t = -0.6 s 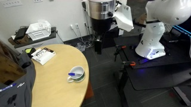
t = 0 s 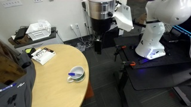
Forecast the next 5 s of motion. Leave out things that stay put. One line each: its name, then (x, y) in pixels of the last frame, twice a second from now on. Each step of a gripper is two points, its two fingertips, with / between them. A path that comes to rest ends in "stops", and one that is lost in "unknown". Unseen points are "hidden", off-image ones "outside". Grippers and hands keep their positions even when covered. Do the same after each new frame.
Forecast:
marker with blue cap: (75, 75) (75, 75) (75, 75) (75, 75) (75, 75) (75, 75) (75, 75) (75, 75) (73, 74) (73, 76) (72, 77)
gripper: (101, 41)/(99, 53) (88, 47)/(86, 58) (80, 59)/(79, 70) (77, 67)/(77, 77) (77, 70)/(77, 76) (77, 71)/(77, 76) (75, 72)/(76, 76) (75, 74)/(75, 77) (73, 73)/(73, 76) (72, 65)/(72, 68) (70, 71)/(68, 73)

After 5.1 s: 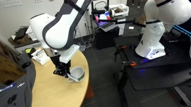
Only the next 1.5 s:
marker with blue cap: (72, 77) (64, 87) (60, 96) (58, 103)
gripper: (69, 74)/(67, 77) (62, 87)/(59, 89) (60, 86)/(55, 91) (51, 66)/(40, 78)

